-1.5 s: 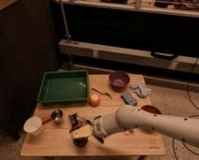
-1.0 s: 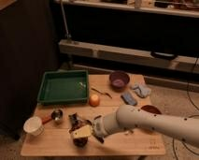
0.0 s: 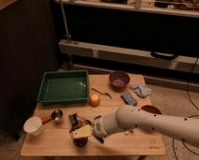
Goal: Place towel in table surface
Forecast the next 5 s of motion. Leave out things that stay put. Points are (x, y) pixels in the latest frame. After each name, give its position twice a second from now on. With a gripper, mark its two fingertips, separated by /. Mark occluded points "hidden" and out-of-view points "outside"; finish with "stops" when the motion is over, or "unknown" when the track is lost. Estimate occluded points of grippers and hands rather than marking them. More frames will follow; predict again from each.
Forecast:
robot's right gripper: (73, 135)/(91, 131) (73, 135)/(91, 131) (74, 132)/(93, 125) (74, 119)/(99, 109) (75, 118)/(100, 108) (93, 104)/(119, 94) (122, 88)/(149, 80) (144, 92)/(173, 89) (149, 93)/(180, 94) (150, 90)/(182, 93) (142, 85)/(172, 86)

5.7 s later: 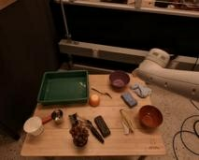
robot's right gripper: (133, 74)/(157, 69) (137, 77)/(158, 70) (138, 76)/(159, 71) (145, 77)/(165, 76) (147, 77)/(167, 76) (143, 82)/(160, 80) (137, 84)/(154, 81) (133, 83)/(150, 80) (135, 83)/(151, 80) (134, 84)/(150, 80) (133, 85)/(148, 81)

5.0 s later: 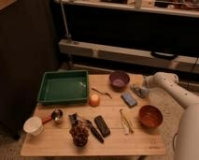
light blue towel: (140, 90) (140, 90) (140, 90) (140, 90) (140, 90) (140, 90) (140, 90) (142, 90) (143, 89) stops
robot's right gripper: (133, 85)/(148, 81) (132, 87)/(147, 83) (132, 90)/(146, 85) (135, 90)/(141, 88) (139, 89)/(139, 89) (139, 89)/(140, 89) (139, 89)/(140, 89) (140, 89)/(141, 88) (141, 89)/(141, 89) stops

